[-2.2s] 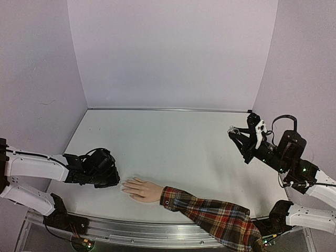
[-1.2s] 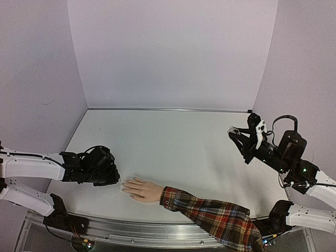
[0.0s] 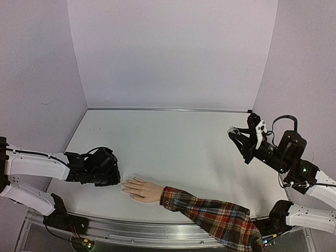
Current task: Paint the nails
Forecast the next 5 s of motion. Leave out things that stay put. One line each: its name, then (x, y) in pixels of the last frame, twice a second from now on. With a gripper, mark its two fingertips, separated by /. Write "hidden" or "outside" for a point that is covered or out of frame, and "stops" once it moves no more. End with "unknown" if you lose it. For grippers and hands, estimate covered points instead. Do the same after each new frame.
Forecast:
clear nail polish bottle: (234, 131) (234, 131) (234, 131) (234, 131) (234, 131) (233, 132) (224, 132) (194, 132) (182, 130) (179, 134) (179, 132)
white nail polish brush cap: (118, 178) (118, 174) (119, 175) (120, 177) (120, 177) (119, 173) (129, 150) (170, 118) (170, 116) stops
left gripper: (119, 179)/(120, 176) (119, 174)/(119, 172) (120, 176)/(120, 173) (121, 178)/(122, 175) (121, 178)/(121, 176) (120, 174)/(120, 172) (130, 151)/(131, 148) (171, 119)/(171, 117) (172, 117)/(172, 115) stops
right gripper: (229, 133)/(234, 129) (229, 133)/(234, 129) (229, 133)/(234, 129) (229, 133)/(234, 129) (229, 133)/(234, 129) (229, 134)/(234, 129) (220, 135)/(225, 130) (191, 134)/(195, 129) (179, 132)/(183, 127) (177, 136)/(180, 130) (176, 134)/(180, 129)

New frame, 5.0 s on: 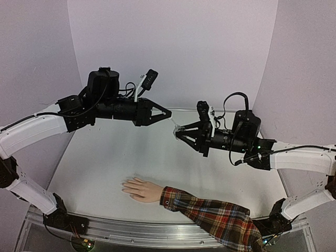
clear nail polish bottle: (179, 132) (179, 132) (176, 130) (176, 130) (177, 129) (177, 129) (177, 129) (177, 129) (178, 128) (180, 124) (182, 121)
white nail polish brush cap: (169, 114) (170, 116) (172, 117) (172, 117) (167, 111) (168, 112) (170, 115) (173, 119) (176, 118) (178, 115) (179, 111)
left gripper: (171, 115)/(171, 113) (172, 116)/(172, 114) (174, 118)/(174, 116) (174, 118)/(174, 116) (170, 112)/(170, 110) (170, 113)/(170, 111) (172, 115)/(172, 113) (175, 120)/(175, 118) (178, 120)/(178, 118) (178, 114)/(179, 112) (172, 104)/(173, 101)
right gripper: (176, 134)/(180, 129) (176, 133)/(180, 128) (174, 132)/(178, 127) (174, 132)/(178, 126) (174, 131)/(178, 125) (175, 130)/(178, 125) (175, 130)/(178, 125) (174, 131)/(178, 125) (176, 129)/(180, 124) (177, 125)/(182, 120) (179, 122)/(184, 117)

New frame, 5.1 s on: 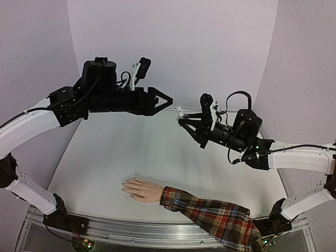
clear nail polish bottle: (182, 120) (184, 113) (185, 108) (185, 108) (186, 111) (188, 115) (193, 99) (193, 97) (191, 99) (187, 104) (186, 111)
white nail polish brush cap: (180, 111) (182, 103) (183, 98) (183, 97) (184, 100) (185, 104) (192, 89) (192, 87) (190, 88) (186, 94) (184, 98)
left gripper: (172, 102)/(172, 100) (184, 93)/(182, 93) (190, 97)/(185, 96) (188, 95)/(185, 95) (187, 103)/(184, 99) (184, 110)/(182, 101) (188, 85)/(187, 83) (195, 86)/(193, 85) (194, 86)/(191, 86) (190, 94)/(187, 93) (187, 100)/(188, 95)
right gripper: (179, 121)/(184, 117) (181, 114)/(186, 110) (182, 109)/(187, 105) (181, 108)/(187, 105) (182, 113)/(187, 108) (185, 117)/(190, 110) (190, 99)/(196, 96) (189, 97)/(195, 94) (187, 99)/(193, 95) (183, 105)/(190, 101) (184, 112)/(188, 104)

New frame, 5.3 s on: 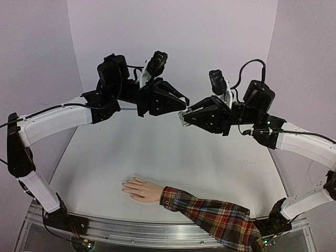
clear nail polish bottle: (186, 118) (187, 109) (199, 90) (200, 90) (201, 90) (200, 94) (197, 102) (195, 106) (201, 90) (198, 89) (194, 91)
white nail polish brush cap: (183, 103) (184, 95) (197, 79) (198, 79) (199, 79) (199, 82) (196, 89) (194, 92) (199, 79) (195, 78) (190, 80)
left gripper: (185, 107)/(188, 101) (184, 98)/(190, 93) (179, 79)/(178, 77) (189, 79)/(188, 77) (199, 78)/(197, 77) (204, 82)/(202, 80) (201, 91)/(201, 87) (197, 93)/(199, 89) (189, 71)/(188, 69) (196, 75)/(194, 75) (197, 77)/(194, 77)
right gripper: (184, 118)/(188, 109) (185, 109)/(190, 101) (196, 90)/(201, 86) (196, 90)/(202, 86) (197, 91)/(203, 87) (196, 94)/(202, 90) (194, 102)/(200, 96) (193, 105)/(199, 98) (197, 89)/(203, 85) (194, 89)/(200, 85) (189, 91)/(196, 87)

